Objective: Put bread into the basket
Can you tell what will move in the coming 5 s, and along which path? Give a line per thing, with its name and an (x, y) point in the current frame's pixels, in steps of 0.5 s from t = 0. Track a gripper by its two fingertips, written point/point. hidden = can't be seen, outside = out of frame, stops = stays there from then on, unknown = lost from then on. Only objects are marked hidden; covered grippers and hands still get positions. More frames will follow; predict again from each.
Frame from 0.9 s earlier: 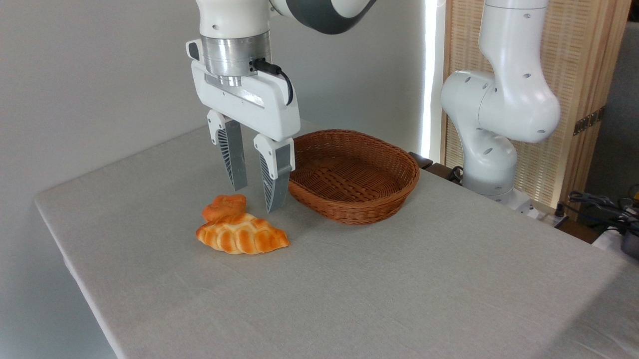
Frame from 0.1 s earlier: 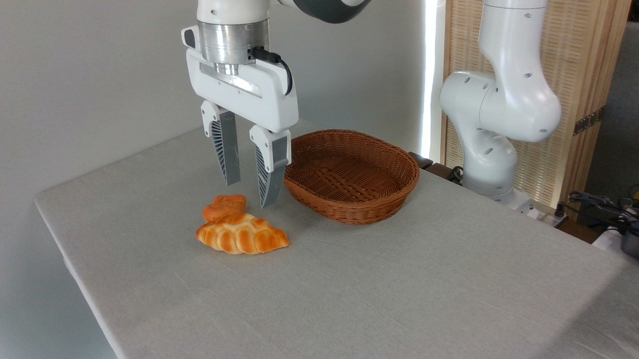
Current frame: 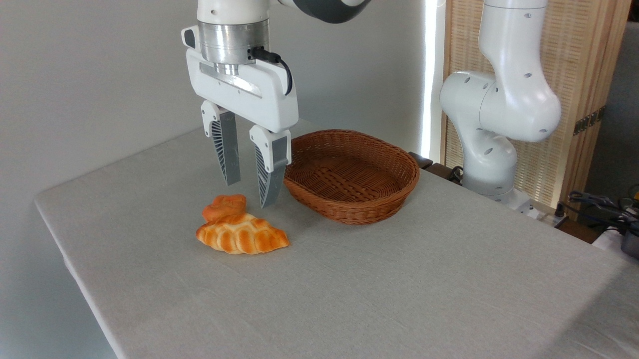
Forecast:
golden croissant: (242, 235) (242, 235) (242, 235) (241, 237) (241, 235) (241, 233) (241, 234) (240, 232) (252, 202) (288, 152) (319, 126)
robot gripper: (265, 208)/(231, 184) (260, 208)/(233, 184) (261, 218)/(254, 190) (256, 242)/(261, 211) (252, 253)/(259, 224) (252, 250)/(259, 225) (253, 246)/(258, 227) (253, 239)/(257, 224) (265, 207)/(268, 194) (298, 156)/(301, 143) (325, 130)/(330, 116)

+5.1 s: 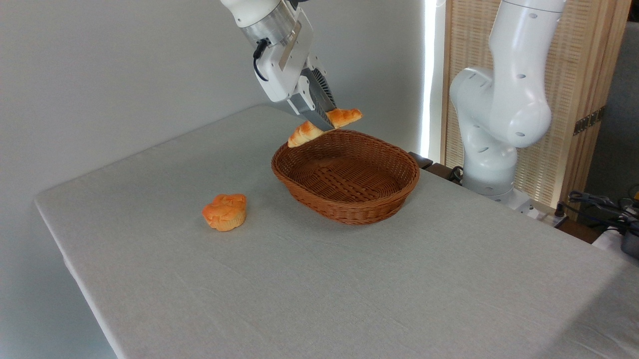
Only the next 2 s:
golden croissant: (323, 126) (360, 181) stops
robot gripper: (329, 130)/(333, 116) (329, 141)/(337, 112) (291, 175)/(289, 150) (267, 193)/(239, 177) (257, 199)/(224, 179)

